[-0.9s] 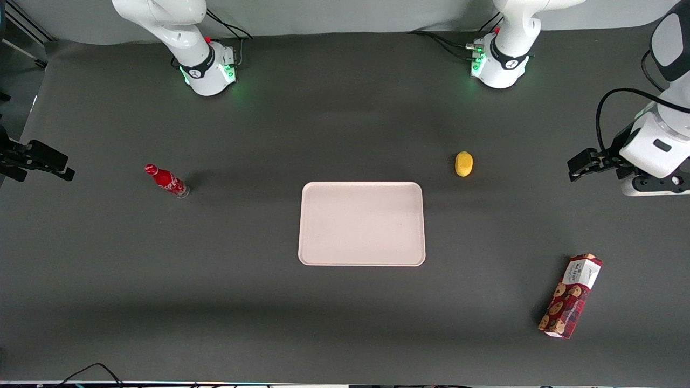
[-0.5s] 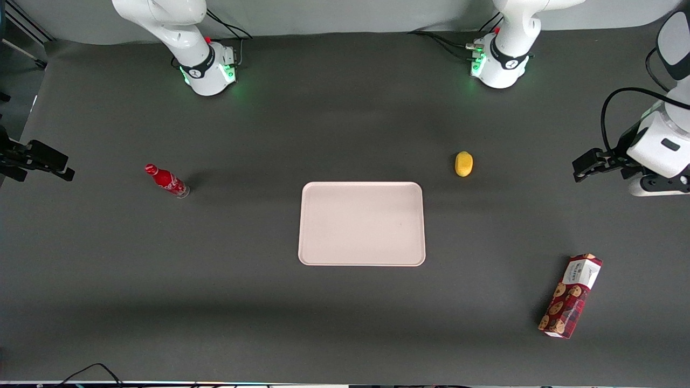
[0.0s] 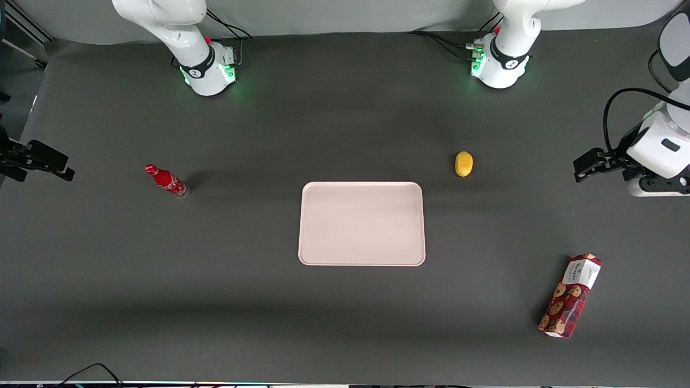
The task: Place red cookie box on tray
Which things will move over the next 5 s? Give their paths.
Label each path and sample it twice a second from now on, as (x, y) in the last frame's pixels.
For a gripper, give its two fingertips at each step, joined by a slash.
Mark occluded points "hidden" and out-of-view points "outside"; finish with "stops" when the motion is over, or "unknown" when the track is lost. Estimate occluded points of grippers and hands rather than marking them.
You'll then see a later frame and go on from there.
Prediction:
red cookie box: (569, 295) (569, 295) (569, 295) (569, 295) (569, 295) (569, 295) (569, 295) (567, 294) (586, 268) (586, 239) (528, 220)
gripper: (578, 179)/(622, 178) (593, 200)/(637, 210) (587, 237)/(627, 251) (570, 263)/(605, 282) (559, 271)/(591, 290) (558, 280)/(589, 300) (551, 280)/(580, 299) (561, 291)/(569, 296) (572, 280)/(578, 283) (605, 226)/(611, 229) (562, 207)/(569, 208)

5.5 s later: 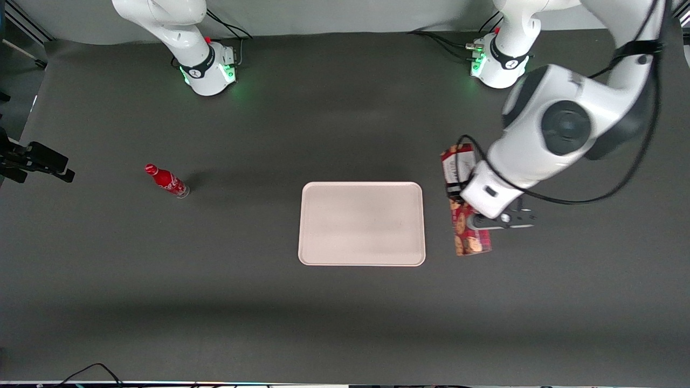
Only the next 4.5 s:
red cookie box: (466, 200) (432, 200) (414, 203) (410, 209) (407, 214) stops
gripper: (460, 200)/(466, 200) (411, 196)/(417, 195) (410, 202)/(415, 202) (405, 210)/(410, 210) (400, 219)/(405, 218) (393, 218)/(413, 217) (391, 217)/(421, 216) (428, 186)/(465, 190) (518, 175)/(561, 176) (554, 165)/(597, 165)

